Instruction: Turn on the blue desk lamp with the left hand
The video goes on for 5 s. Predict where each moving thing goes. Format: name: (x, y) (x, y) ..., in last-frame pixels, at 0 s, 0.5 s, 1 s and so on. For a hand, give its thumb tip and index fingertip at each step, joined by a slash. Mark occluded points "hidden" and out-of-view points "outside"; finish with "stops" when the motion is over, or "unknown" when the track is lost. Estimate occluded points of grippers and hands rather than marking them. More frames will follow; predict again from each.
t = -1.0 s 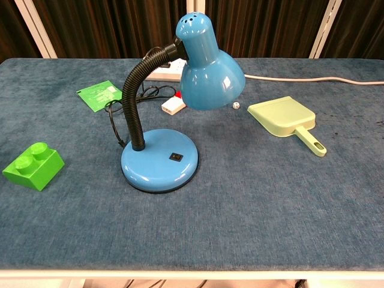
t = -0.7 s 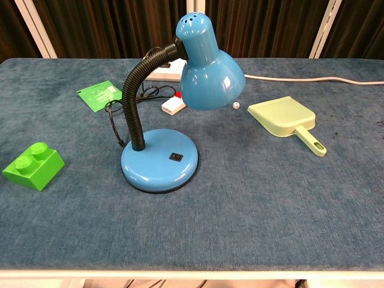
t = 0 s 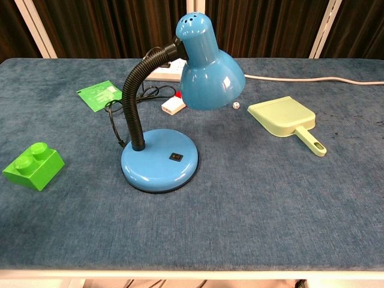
left robot hand: outside (72, 176)/(116, 134) (122, 191)/(166, 147) (140, 196)/(182, 153) (138, 197)/(180, 155) (136, 201)/(181, 158) (138, 202)/(183, 159) (141, 204)/(185, 159) (142, 203)/(184, 162) (123, 188)/(161, 154) (95, 170)/(132, 137)

